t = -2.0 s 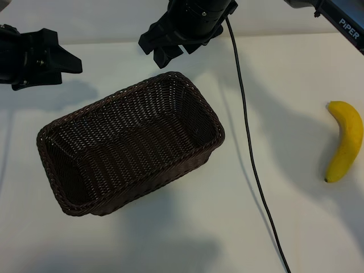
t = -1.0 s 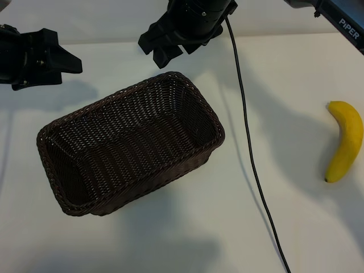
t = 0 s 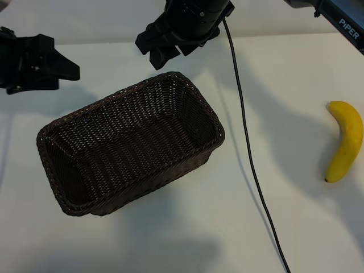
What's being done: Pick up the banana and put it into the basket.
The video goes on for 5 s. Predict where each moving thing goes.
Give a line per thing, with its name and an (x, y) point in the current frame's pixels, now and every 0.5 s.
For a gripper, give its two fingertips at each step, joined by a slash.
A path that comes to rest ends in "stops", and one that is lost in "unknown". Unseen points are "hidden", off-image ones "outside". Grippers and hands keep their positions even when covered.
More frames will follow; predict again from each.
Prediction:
dark brown wicker basket: (131, 143) (131, 143) (131, 143) (131, 143) (132, 143) (132, 143) (137, 146) (144, 150) (149, 161) (136, 149) (129, 132)
robot's left gripper: (59, 82)/(79, 73) (20, 125)/(45, 114) outside/(14, 155) (11, 164)/(36, 147) (39, 171)/(61, 155) (64, 182)/(86, 167) (74, 176)/(88, 167) (78, 175)/(91, 165) (79, 165)/(93, 156) (69, 152)/(82, 144) (64, 136)/(77, 128)

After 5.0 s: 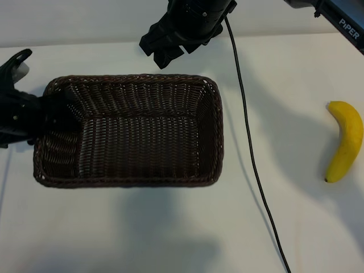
dark brown wicker basket: (129, 131) (141, 109) (161, 103) (165, 106) (169, 109) stops
robot's left gripper: (65, 134)/(78, 126) (82, 113)/(94, 106) (101, 105)/(113, 98) (106, 113)/(117, 105) (108, 114)/(120, 106) (105, 115)/(125, 101) (102, 116)/(122, 104) (75, 107)/(99, 97) (61, 94)/(86, 86) (71, 89)/(95, 79) (74, 87)/(97, 77)
robot's right gripper: (161, 62)/(185, 49) (161, 62)/(185, 49) (161, 62)/(185, 49) (158, 63)/(182, 51) (158, 63)/(182, 51) (158, 63)/(182, 51) (158, 63)/(182, 51) (158, 63)/(181, 51) (157, 63)/(181, 51) (154, 52)/(176, 42) (204, 9)/outside

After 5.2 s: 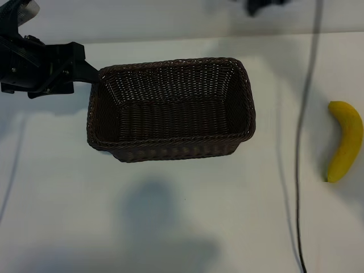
robot's right gripper: (253, 12)/(279, 3) (340, 27)/outside (352, 27)/outside outside (361, 106)/outside (347, 124)/outside (341, 131)/outside (337, 141)/(363, 140) (337, 149)/(359, 149) (339, 151)/(357, 150) (343, 144)/(362, 143)

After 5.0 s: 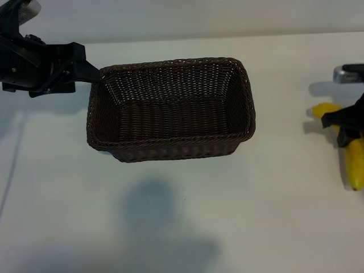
yellow banana: (348, 140) (357, 108) (338, 94) (288, 93) (261, 92) (233, 91) (205, 90) (200, 88) (173, 97) (170, 92) (171, 105)
robot's left gripper: (76, 85)/(99, 76) (76, 86)/(99, 77) (77, 87)/(100, 78) (78, 89)/(101, 80) (81, 89)/(103, 80) (82, 88)/(104, 78) (82, 88)/(104, 78) (82, 88)/(104, 79) (83, 89)/(104, 80) stops
robot's right gripper: (342, 147)/(360, 146) (352, 115)/outside (332, 101)/(351, 99) (283, 100)/(301, 95) (260, 92)/(278, 86) (223, 91)/(240, 83) (202, 96)/(217, 87) (199, 95)/(211, 82) (174, 104)/(181, 88) (170, 98)/(178, 82) (170, 114)/(177, 99)

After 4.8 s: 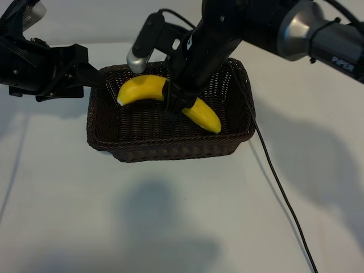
yellow banana: (170, 99) (172, 114) (172, 118) (173, 122) (175, 127) (175, 129) stops
robot's right gripper: (169, 106)/(177, 90) (172, 126)/(179, 112) (172, 127)/(179, 113) (172, 127)/(179, 113) (170, 130)/(181, 110) (171, 130)/(186, 107) (185, 106)/(202, 84) (213, 86)/(235, 69) (235, 60)/(259, 45) (236, 55)/(261, 40) (236, 55)/(261, 41)

